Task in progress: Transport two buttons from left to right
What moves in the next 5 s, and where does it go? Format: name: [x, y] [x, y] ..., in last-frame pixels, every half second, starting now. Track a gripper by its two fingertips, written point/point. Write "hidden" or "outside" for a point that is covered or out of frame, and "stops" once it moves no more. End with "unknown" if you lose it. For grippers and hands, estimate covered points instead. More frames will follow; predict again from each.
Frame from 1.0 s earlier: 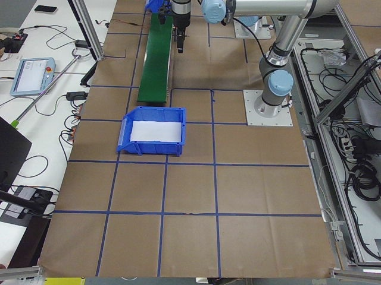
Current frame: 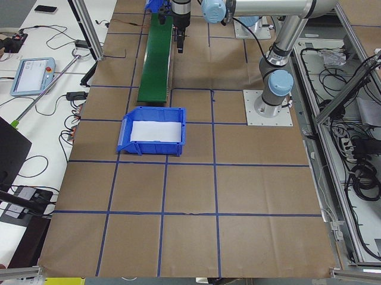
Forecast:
robot's right gripper: [164, 2]/outside [163, 0]/outside outside outside outside outside outside outside stops

